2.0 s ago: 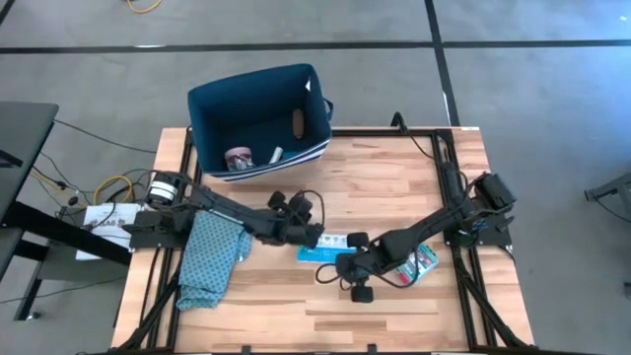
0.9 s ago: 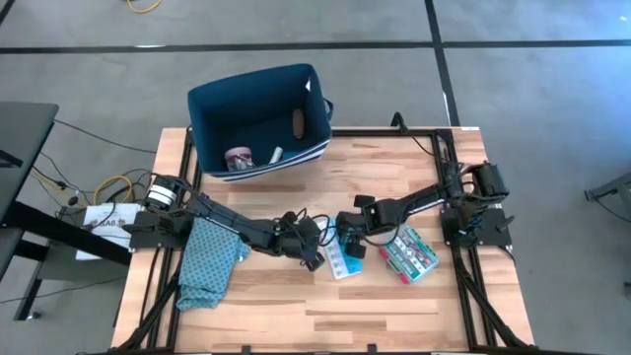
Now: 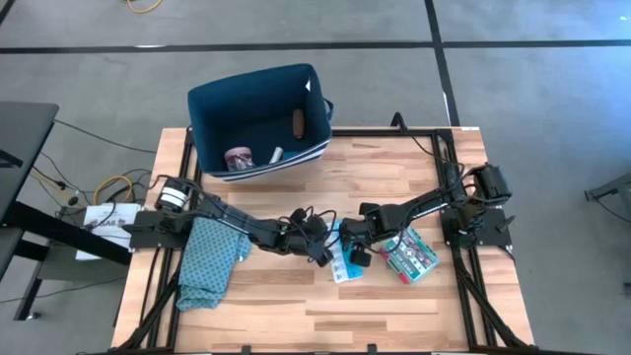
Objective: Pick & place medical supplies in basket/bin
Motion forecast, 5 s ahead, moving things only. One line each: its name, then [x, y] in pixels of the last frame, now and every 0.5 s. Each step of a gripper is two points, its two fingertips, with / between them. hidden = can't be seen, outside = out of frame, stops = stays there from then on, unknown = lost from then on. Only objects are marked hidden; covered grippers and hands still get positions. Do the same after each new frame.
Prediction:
blue and white pill organizer: [342, 251] [341, 250] [342, 251] [343, 251] [343, 251] [336, 251] [327, 251] [324, 251] [325, 251] [325, 251] [318, 256]
robot's left gripper: [327, 234]/[327, 234] [322, 237]/[322, 237] [323, 246]/[324, 246] [322, 239]/[322, 239] [339, 250]/[339, 250] [332, 245]/[332, 245] [326, 245]/[326, 245] [322, 252]/[322, 252] [318, 257]/[318, 257] [318, 258]/[318, 258] [322, 263]/[322, 263]
robot's right gripper: [355, 240]/[355, 240] [357, 241]/[357, 240] [367, 250]/[369, 243] [360, 243]/[363, 234] [356, 245]/[359, 238] [347, 246]/[351, 240] [343, 243]/[347, 238] [341, 255]/[345, 250] [341, 257]/[345, 251] [331, 255]/[336, 251] [322, 257]/[327, 252]

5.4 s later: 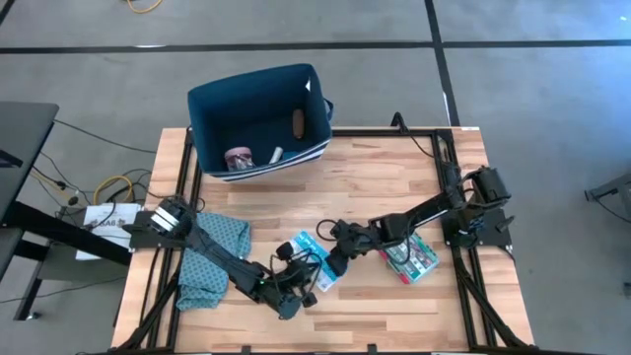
blue and white pill organizer: [313, 260] [310, 259] [313, 257] [315, 258] [315, 259] [315, 256] [317, 255] [320, 255] [324, 256] [325, 214] [327, 106]
robot's left gripper: [320, 264]/[320, 264] [312, 267]/[312, 267] [310, 268]/[310, 268] [309, 268]/[309, 268] [306, 269]/[306, 269] [309, 261]/[309, 261] [311, 257]/[311, 257] [312, 254]/[312, 254] [316, 259]/[316, 259] [295, 252]/[295, 252] [266, 211]/[266, 211]
robot's right gripper: [325, 258]/[329, 252] [325, 256]/[329, 250] [324, 256]/[329, 250] [327, 260]/[330, 254] [325, 265]/[329, 257] [326, 263]/[329, 255] [327, 263]/[330, 255] [326, 271]/[327, 262] [324, 268]/[325, 260] [316, 258]/[316, 251] [310, 119]/[315, 109]

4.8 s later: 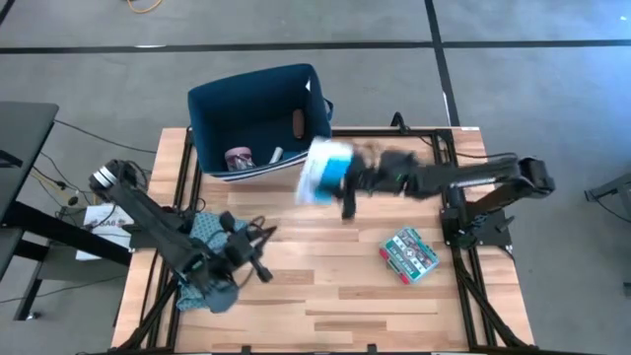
blue and white pill organizer: [324, 172] [295, 105] [264, 120] [257, 136] stops
robot's left gripper: [277, 228]/[277, 228] [251, 194]/[251, 194] [247, 189]/[247, 189] [247, 189]/[247, 189] [248, 190]/[248, 190] [251, 195]/[251, 195] [255, 202]/[255, 202] [256, 204]/[257, 204] stops
robot's right gripper: [310, 189]/[310, 180] [286, 103]/[292, 95] [266, 131]/[270, 122] [271, 129]/[275, 117] [303, 128]/[305, 113] [356, 172]/[361, 160] [400, 219]/[404, 209] [393, 268]/[399, 260] [390, 278]/[397, 271] stops

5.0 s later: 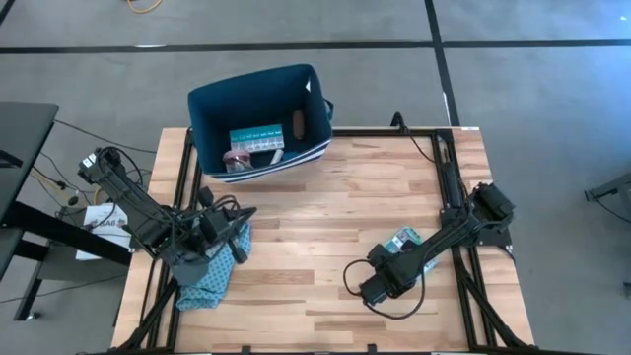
teal first aid kit with red latches: [409, 254] [409, 254] [409, 254] [409, 254] [411, 252] [408, 248] [385, 223] [345, 174] [298, 121] [273, 133] [265, 150]
robot's left gripper: [257, 208]/[257, 208] [256, 207]/[256, 207] [256, 207]/[256, 207] [256, 207]/[256, 207] [256, 207]/[256, 207] [255, 207]/[255, 207] [256, 208]/[256, 208] [258, 214]/[258, 214] [259, 222]/[259, 222] [255, 218]/[255, 218] [255, 215]/[255, 215]
robot's right gripper: [389, 274]/[396, 267] [391, 276]/[397, 269] [390, 276]/[397, 269] [392, 275]/[398, 269] [396, 273]/[401, 267] [400, 266]/[401, 266] [380, 248]/[380, 247] [343, 192]/[343, 191] [300, 133]/[300, 133] [273, 148]/[273, 147] [273, 153]/[275, 144]

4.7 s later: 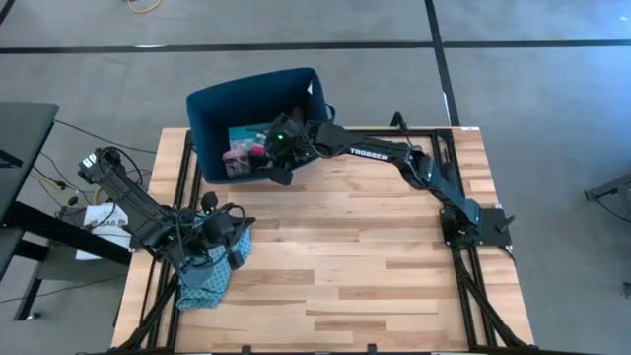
robot's left gripper: [256, 218]/[256, 218] [255, 213]/[255, 213] [251, 203]/[251, 203] [220, 179]/[220, 179] [219, 186]/[219, 186] [225, 199]/[225, 199] [225, 199]/[225, 199] [223, 198]/[223, 198] [214, 235]/[214, 235] [225, 279]/[225, 279] [235, 245]/[235, 245]
robot's right gripper: [272, 156]/[273, 152] [273, 146]/[275, 135] [289, 140]/[290, 127] [351, 166]/[351, 155] [385, 178]/[386, 167] [392, 209]/[391, 200] [391, 217]/[390, 207] stops

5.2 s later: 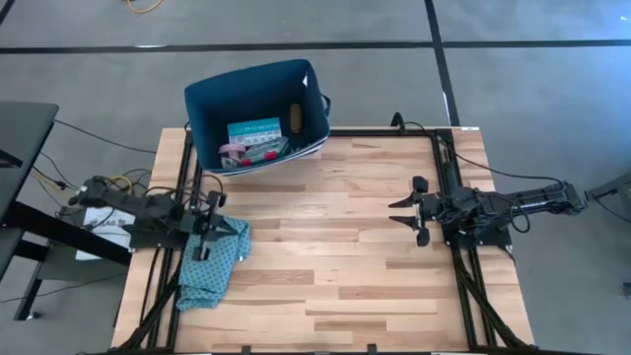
robot's left gripper: [239, 234]/[239, 234] [243, 232]/[243, 232] [247, 221]/[247, 221] stops

